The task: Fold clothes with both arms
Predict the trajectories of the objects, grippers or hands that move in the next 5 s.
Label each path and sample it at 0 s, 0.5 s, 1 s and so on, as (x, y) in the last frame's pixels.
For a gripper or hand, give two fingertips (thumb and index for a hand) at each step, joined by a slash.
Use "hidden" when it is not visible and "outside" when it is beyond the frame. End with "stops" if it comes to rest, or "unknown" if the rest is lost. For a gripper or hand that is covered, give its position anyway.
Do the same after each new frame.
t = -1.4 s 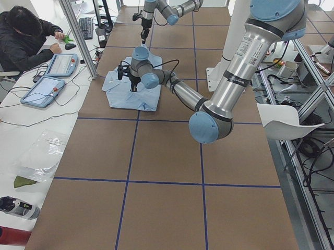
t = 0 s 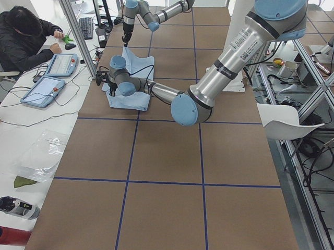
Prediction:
light blue shirt: (130, 83) (130, 84) (130, 84) (130, 84) (130, 84) (130, 84) (130, 84) (130, 84) (130, 84) (136, 79) (148, 72)
robot's left gripper: (111, 95)/(111, 95) (110, 98)/(110, 98) (109, 96)/(109, 96) (108, 100)/(108, 92) (107, 99)/(108, 88) (108, 98)/(109, 86) stops
robot's right gripper: (126, 47)/(126, 47) (126, 47)/(126, 47) (127, 48)/(127, 48) (128, 50)/(129, 48) (134, 53)/(138, 48) (149, 59)/(151, 54) (152, 60)/(154, 56) (153, 61)/(154, 58) (155, 59)/(155, 59) (162, 52)/(162, 52) (176, 43)/(176, 43)

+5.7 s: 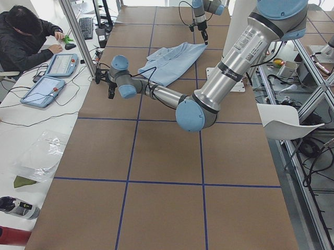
light blue shirt: (171, 63) (175, 62) (180, 62) (182, 62) (182, 62) (182, 62) (182, 62) (182, 62) (181, 63) (175, 66) (168, 70)
hand on the left: (59, 45)/(63, 48) (56, 42)/(60, 46) (53, 40)/(57, 43) (50, 38)/(54, 40) stops
robot's left gripper: (110, 97)/(111, 85) (111, 98)/(112, 85) (123, 94)/(124, 81) (152, 85)/(150, 73) (171, 84)/(167, 74) (174, 86)/(171, 78) (172, 86)/(169, 79) (171, 86)/(168, 79) (167, 83)/(167, 82) (159, 83)/(158, 83) (139, 89)/(139, 89)
robot's right gripper: (206, 45)/(206, 45) (219, 48)/(218, 47) (206, 48)/(205, 46) (187, 40)/(187, 39) (179, 36)/(180, 35) (178, 36)/(178, 35) stops

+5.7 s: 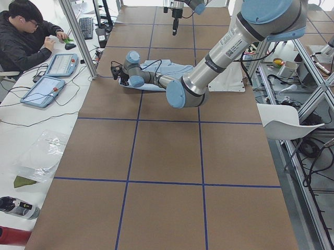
hand on the right: (63, 39)/(67, 38) (63, 39)/(67, 38) (58, 36)/(62, 38) (53, 34)/(57, 38) stops
robot's left gripper: (122, 84)/(122, 83) (119, 86)/(119, 85) (122, 91)/(121, 82) (133, 92)/(132, 80) (138, 91)/(136, 79) (139, 92)/(137, 79) stops
robot's right gripper: (174, 36)/(175, 35) (173, 38)/(174, 36) (172, 45)/(173, 42) (173, 60)/(172, 53) (175, 73)/(174, 65) (178, 74)/(176, 66) (179, 74)/(176, 66) (178, 73)/(176, 65) (176, 71)/(174, 63) stops

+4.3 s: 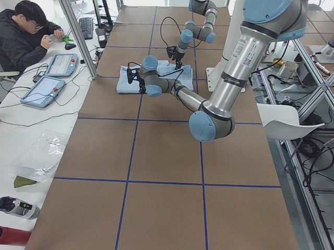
hand on the left: (48, 35)/(52, 40) (48, 35)/(52, 39) (49, 36)/(53, 40) (51, 37)/(55, 41) stops
hand on the right: (56, 35)/(59, 38) (55, 35)/(58, 38) (54, 36)/(58, 39) (54, 37)/(57, 41) (53, 38)/(57, 42) (54, 38)/(58, 42) (54, 39)/(58, 43) (53, 39)/(57, 43) (51, 38)/(54, 42) stops
robot's right gripper: (176, 69)/(174, 61) (177, 69)/(174, 61) (177, 69)/(175, 64) (177, 69)/(177, 69) (177, 68)/(177, 68) (177, 65)/(177, 64) (177, 62)/(177, 62) (177, 63)/(176, 60) (175, 64)/(173, 56) (173, 67)/(170, 59) (170, 67)/(168, 58)

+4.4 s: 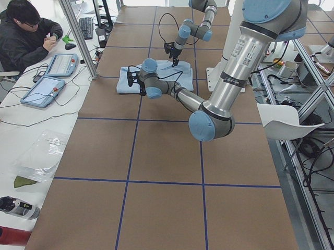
robot's left gripper: (141, 94)/(139, 82) (141, 94)/(139, 82) (141, 93)/(139, 81) (141, 93)/(139, 81) (141, 92)/(140, 80) (149, 86)/(147, 74) (174, 86)/(171, 75) (189, 87)/(185, 77) (194, 89)/(190, 80) (193, 91)/(190, 83) (192, 91)/(189, 84)
robot's right gripper: (173, 67)/(171, 59) (171, 67)/(169, 58) (166, 63)/(164, 54) (163, 58)/(162, 50) (161, 58)/(159, 50) (167, 54)/(165, 48) (172, 51)/(171, 46) (174, 52)/(174, 47) stops

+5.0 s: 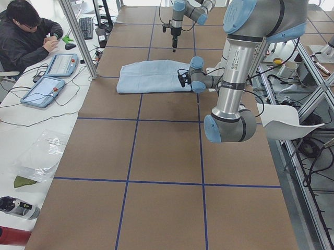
hand on the right: (49, 38)/(53, 42) (49, 38)/(50, 42) (48, 38)/(48, 42) (48, 38)/(45, 42) stops
robot's right gripper: (174, 52)/(174, 47) (174, 53)/(174, 47) (176, 54)/(176, 49) (184, 61)/(186, 56) (188, 67)/(191, 61) (186, 70)/(190, 64) (187, 71)/(192, 66) stops

